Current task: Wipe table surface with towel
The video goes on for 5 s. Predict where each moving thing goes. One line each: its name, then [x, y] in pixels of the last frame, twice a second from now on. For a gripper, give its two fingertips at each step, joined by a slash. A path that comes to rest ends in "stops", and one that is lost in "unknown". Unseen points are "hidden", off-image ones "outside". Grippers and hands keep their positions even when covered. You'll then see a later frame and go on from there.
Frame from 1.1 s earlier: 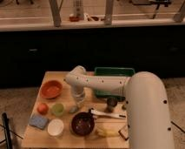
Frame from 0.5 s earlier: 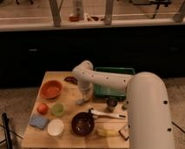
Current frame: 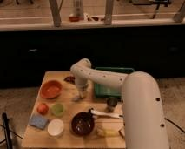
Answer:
small gray towel: [77, 98] [69, 102] [74, 102] [80, 101] [82, 100] [75, 99] [72, 102] [76, 103] [77, 100] [76, 99] [76, 99]
robot's right gripper: [82, 97]/[82, 96] [73, 100]/[72, 100] [79, 106]/[79, 105] [86, 104]/[85, 103] [88, 98]/[87, 97] [78, 97]/[78, 96] [75, 100]/[74, 99] [80, 102]/[80, 101] [82, 99]/[81, 98] [80, 97]/[79, 97] [79, 97]/[79, 96]

